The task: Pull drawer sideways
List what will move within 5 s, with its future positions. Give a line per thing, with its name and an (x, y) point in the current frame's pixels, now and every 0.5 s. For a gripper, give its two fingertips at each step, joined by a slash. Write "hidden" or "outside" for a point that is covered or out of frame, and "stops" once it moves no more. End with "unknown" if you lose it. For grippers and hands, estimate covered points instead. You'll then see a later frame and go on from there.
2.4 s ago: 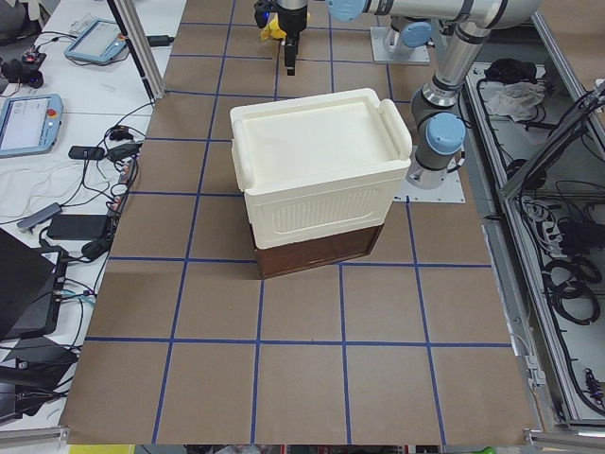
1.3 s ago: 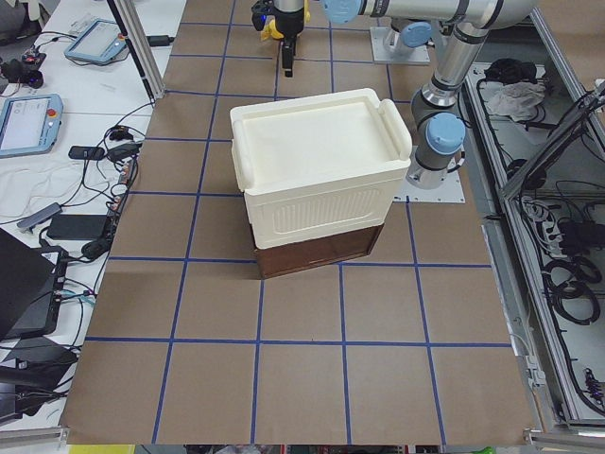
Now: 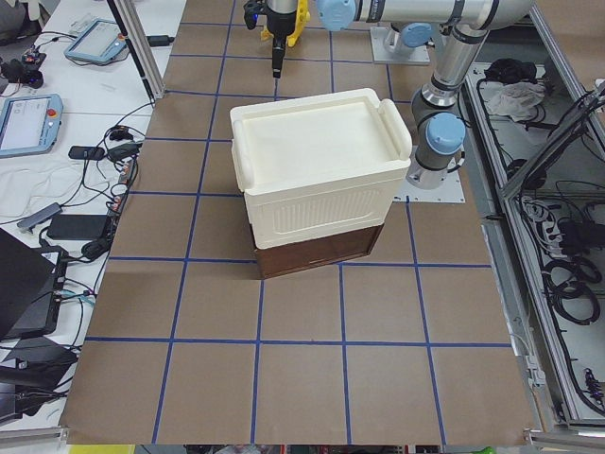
black robot gripper: (277, 78)/(277, 71) (277, 88)/(277, 79) (276, 106)/(276, 97) (276, 124)/(275, 115) (275, 137)/(274, 128) (274, 150)/(273, 142) (276, 157)/(275, 148) (279, 161)/(278, 152) stops

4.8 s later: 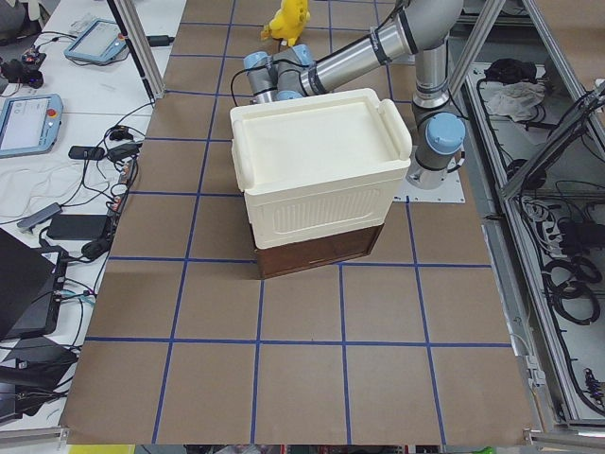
black robot gripper: (281, 163)/(280, 154) (281, 163)/(280, 155) (281, 164)/(280, 156) (281, 164)/(280, 156) (281, 163)/(280, 155) (281, 162)/(280, 154) (281, 161)/(280, 153) (280, 159)/(279, 151) (279, 156)/(278, 148) (279, 153)/(278, 145) (278, 150)/(277, 142)

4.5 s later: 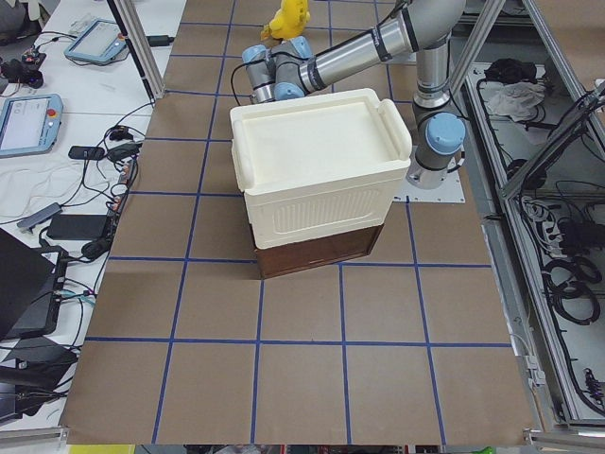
black robot gripper: (279, 153)/(278, 146) (278, 150)/(277, 142) (278, 146)/(277, 139) (277, 143)/(276, 136) (276, 141)/(275, 134) (275, 139)/(274, 131) (274, 137)/(273, 129) (274, 135)/(273, 128) (276, 134)/(275, 126) stops

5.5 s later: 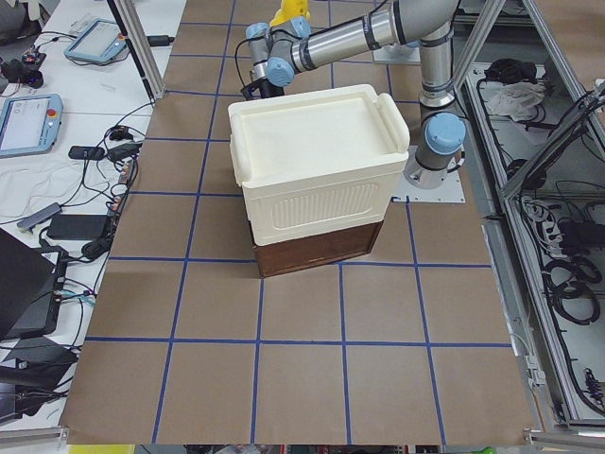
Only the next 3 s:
black robot gripper: (277, 129)/(276, 121) (277, 127)/(276, 119) (275, 117)/(274, 109) (273, 106)/(272, 98) (274, 93)/(273, 86) (275, 81)/(274, 73) (275, 70)/(275, 62)

